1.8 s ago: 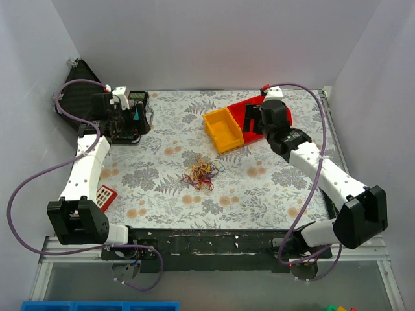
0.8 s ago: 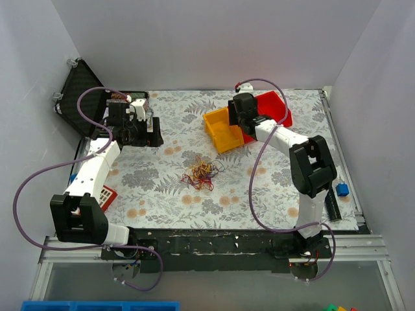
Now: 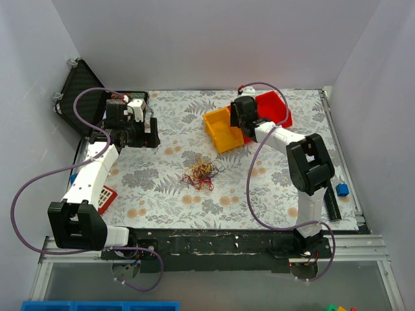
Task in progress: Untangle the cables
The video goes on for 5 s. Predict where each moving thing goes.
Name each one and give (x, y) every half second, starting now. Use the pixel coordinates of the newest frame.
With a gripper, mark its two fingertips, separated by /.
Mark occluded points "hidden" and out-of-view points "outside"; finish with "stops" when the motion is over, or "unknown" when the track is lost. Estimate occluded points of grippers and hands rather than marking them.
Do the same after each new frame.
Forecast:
yellow and red bin tray: (247, 121) (247, 122) (238, 130) (225, 138) (220, 143) (220, 144) (220, 144) (220, 144) (216, 146) stops
multicoloured cable tangle: (203, 174) (203, 174) (203, 174) (203, 175) (203, 177) (202, 181) (203, 196) (204, 201) stops
yellow cable: (202, 170) (202, 170) (202, 170) (201, 171) (201, 173) (199, 178) (200, 192) (201, 196) stops
red cable: (198, 181) (198, 181) (198, 181) (198, 182) (199, 184) (199, 188) (201, 203) (203, 209) stops
robot's left gripper: (138, 140)/(160, 142) (138, 142)/(160, 143) (138, 143)/(160, 145) (136, 147)/(159, 149) (136, 147)/(158, 150) (136, 150)/(158, 153) (143, 150)/(165, 153) (165, 151)/(184, 154) (170, 155)/(176, 156) (160, 147)/(180, 154) (176, 165)/(188, 180)
robot's right gripper: (235, 119)/(247, 119) (234, 128)/(243, 127) (226, 139)/(230, 139) (207, 150)/(211, 150) (204, 157)/(218, 157) (204, 177)/(215, 175) (212, 198)/(212, 198) (210, 188)/(219, 187) (223, 186)/(229, 185) (217, 188)/(227, 186) (214, 186)/(224, 183)

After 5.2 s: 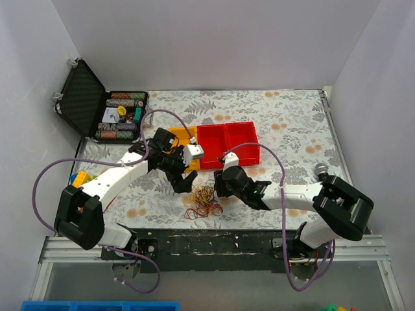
multicoloured cable tangle: (204, 201) (204, 201) (204, 201) (204, 201) (204, 201) (204, 201) (204, 201) (204, 201) (206, 199) (218, 190) (232, 186)
yellow cable: (201, 196) (201, 196) (201, 196) (201, 196) (201, 196) (201, 196) (201, 196) (201, 196) (202, 195) (211, 187) (217, 182)
red cable: (204, 209) (204, 209) (204, 209) (204, 209) (204, 209) (204, 209) (204, 209) (204, 209) (206, 206) (217, 195) (227, 189)
robot's left gripper: (183, 173)/(191, 191) (191, 178)/(191, 198) (193, 184)/(192, 191) (192, 191)/(192, 193) (191, 183)/(189, 195) (193, 179)/(191, 190) (192, 186)/(192, 187) (192, 185)/(191, 186) (190, 184)/(189, 186) (174, 175)/(174, 176) (150, 175)/(151, 177)
robot's right gripper: (215, 186)/(223, 183) (221, 191)/(227, 189) (223, 189)/(229, 187) (219, 188)/(227, 185) (218, 187)/(226, 184) (218, 187)/(226, 183) (217, 184)/(224, 181) (212, 182)/(215, 181) (216, 182)/(216, 182) (246, 171)/(246, 171) (273, 176)/(273, 176)

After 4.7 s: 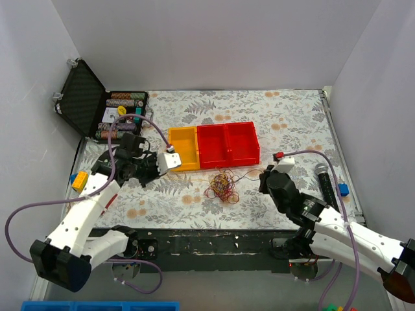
multicoloured cable tangle: (224, 185) (239, 187) (223, 177) (220, 181) (219, 179) (214, 187) (211, 191) (212, 194) (214, 197) (220, 201) (224, 203)
yellow cable: (215, 183) (219, 181) (186, 158) (149, 131) (147, 128) (164, 149) (168, 153) (159, 142) (149, 129) (137, 122) (130, 119)
red cable: (222, 190) (231, 189) (213, 178) (206, 185) (200, 180) (190, 189) (188, 193) (190, 197) (194, 201) (204, 204) (210, 206)
robot's left gripper: (159, 176)/(160, 178) (140, 164)/(140, 165) (107, 106)/(109, 107) (57, 67)/(60, 67) (41, 58)/(44, 58) (118, 94)/(122, 96) (133, 99)/(136, 101) (123, 92)/(126, 94) (75, 50)/(78, 51) (11, 12)/(15, 12) outside
robot's right gripper: (261, 174)/(261, 174) (283, 174)/(283, 174) (286, 178)/(286, 178) (288, 180)/(288, 180) (286, 183)/(286, 183) (255, 177)/(261, 177) (206, 188)/(220, 176) (182, 188)/(193, 177) (199, 202)/(206, 196) (206, 206)/(215, 199) (206, 206)/(216, 199)

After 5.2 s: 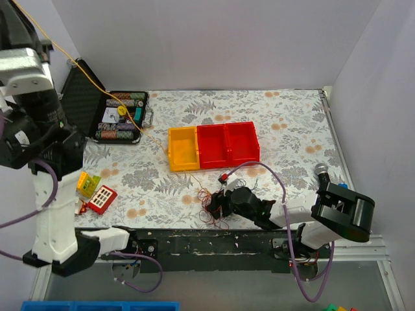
yellow cable: (131, 120) (157, 184) (180, 188) (185, 194) (185, 197) (185, 196) (185, 193) (185, 185) (168, 137) (126, 53) (144, 70)
red cable: (210, 207) (212, 206) (213, 207) (213, 207) (214, 207) (214, 206) (211, 201) (205, 193) (203, 194) stops
robot's left gripper: outside (147, 116)/(149, 118) (177, 165)/(181, 190) (196, 188)/(193, 213) (197, 198)/(197, 199) (193, 192)/(193, 194) (190, 185)/(190, 186) (179, 164)/(179, 166) (141, 107)/(142, 109) (101, 22)/(104, 23) (125, 28)/(127, 29)
robot's right gripper: (206, 206)/(217, 199) (209, 202)/(216, 196) (209, 204)/(213, 200) (208, 203)/(212, 200) (206, 204)/(212, 199) (212, 196)/(222, 189) (223, 199)/(231, 195) (221, 194)/(221, 194) (227, 194)/(227, 194) stops

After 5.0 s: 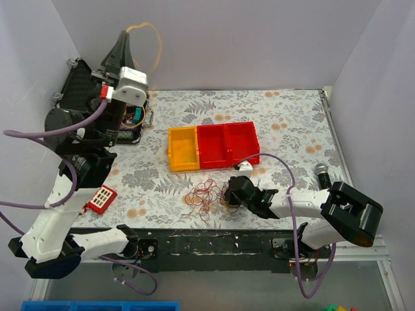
yellow cable: (144, 70) (190, 118) (186, 130) (184, 126) (184, 120) (184, 123) (184, 136) (186, 141) (191, 141) (191, 141) (185, 145)
robot's left gripper: (126, 29)/(129, 31) (176, 90)/(178, 91) (181, 100)/(182, 101) (172, 99)/(173, 100) (177, 89)/(179, 89) (179, 93)/(180, 94) (174, 109)/(175, 110) (176, 129)/(177, 130) (179, 133)/(180, 133) (177, 142)/(180, 144) (175, 136)/(191, 145)
robot's right gripper: (227, 193)/(227, 193) (237, 199)/(237, 199) (237, 199)/(237, 199) (236, 199)/(236, 199) stops

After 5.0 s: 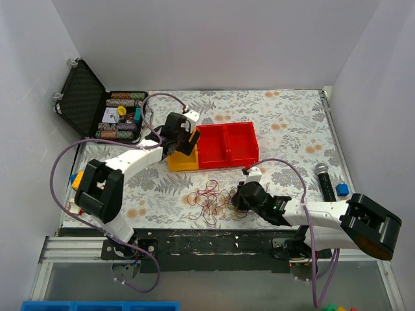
red cable: (207, 200) (207, 200) (207, 200) (207, 200) (207, 200) (207, 200) (207, 200) (207, 200) (206, 198) (195, 162) (205, 119)
robot's left gripper: (174, 138)/(190, 146) (193, 123)/(207, 130) (193, 127)/(201, 130) (188, 131)/(194, 134) (180, 141)/(187, 144) (186, 127)/(200, 142) (188, 186)/(191, 199) (194, 192)/(199, 203) (197, 194)/(198, 195) (195, 147)/(195, 148) (192, 112)/(193, 114)

